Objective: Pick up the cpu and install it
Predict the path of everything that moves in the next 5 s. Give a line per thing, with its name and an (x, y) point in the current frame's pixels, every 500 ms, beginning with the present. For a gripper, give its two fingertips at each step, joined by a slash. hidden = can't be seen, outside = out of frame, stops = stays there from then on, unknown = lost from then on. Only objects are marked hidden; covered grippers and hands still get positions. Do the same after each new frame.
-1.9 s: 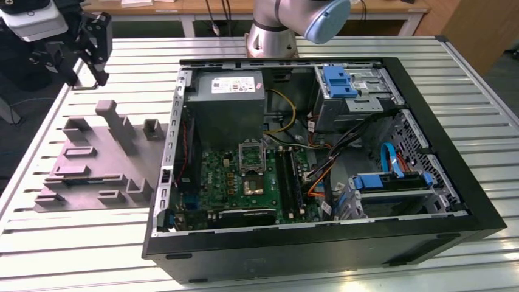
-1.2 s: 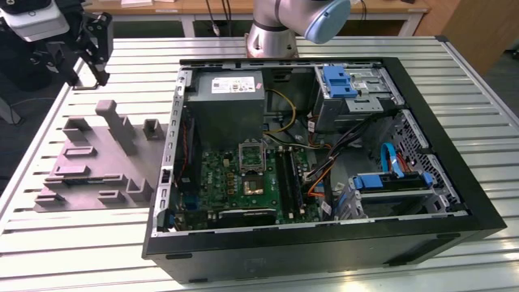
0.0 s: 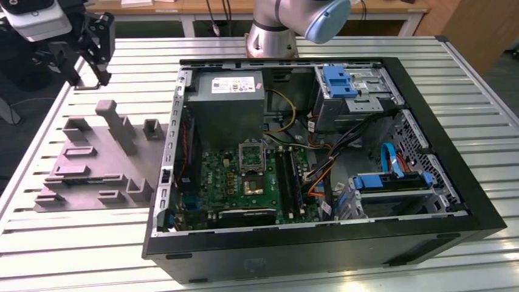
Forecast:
square silver CPU: (88, 81) (90, 81) (92, 81) (93, 81) (100, 81) (107, 81) (113, 80) (118, 80) (118, 80) (120, 80) (124, 80)
gripper: (108, 87)/(82, 88) (111, 86)/(86, 87) (111, 86)/(86, 87) (113, 86)/(88, 87) (120, 86)/(95, 87) (127, 86)/(102, 87) (134, 86)/(109, 87) (136, 85)/(111, 87) (136, 86)/(111, 87) (136, 85)/(111, 87) (142, 85)/(117, 86)

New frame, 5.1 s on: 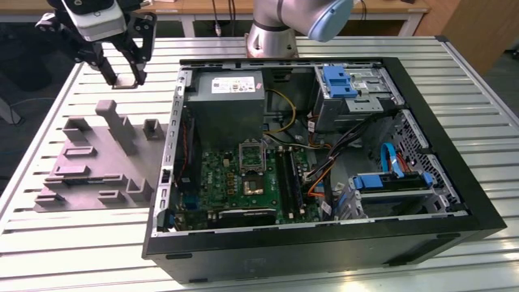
square silver CPU: (125, 80) (126, 80) (127, 80) (127, 80) (129, 80) (135, 80) (143, 80) (151, 80) (160, 80) (168, 79) (176, 79)
gripper: (143, 85)/(118, 86) (147, 85)/(122, 86) (145, 85)/(120, 86) (145, 85)/(120, 86) (146, 85)/(121, 86) (153, 85)/(128, 86) (160, 84)/(135, 85) (169, 84)/(144, 85) (177, 84)/(152, 85) (185, 84)/(160, 85) (193, 83)/(169, 84)

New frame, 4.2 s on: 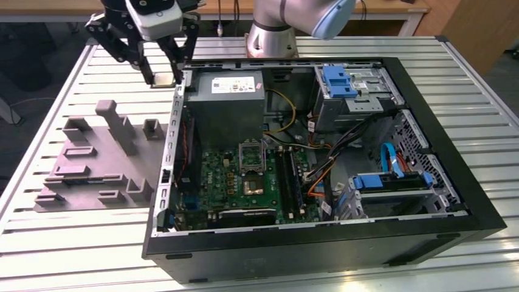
square silver CPU: (163, 79) (171, 79) (179, 79) (187, 79) (195, 79) (202, 79) (209, 79) (217, 79) (224, 79) (231, 78) (239, 78)
gripper: (180, 84)/(156, 85) (188, 83)/(164, 85) (196, 83)/(172, 84) (204, 83)/(179, 84) (211, 83)/(186, 84) (218, 82)/(193, 83) (224, 82)/(200, 83) (232, 82)/(207, 83) (239, 81)/(215, 82) (246, 81)/(222, 82) (253, 81)/(229, 82)

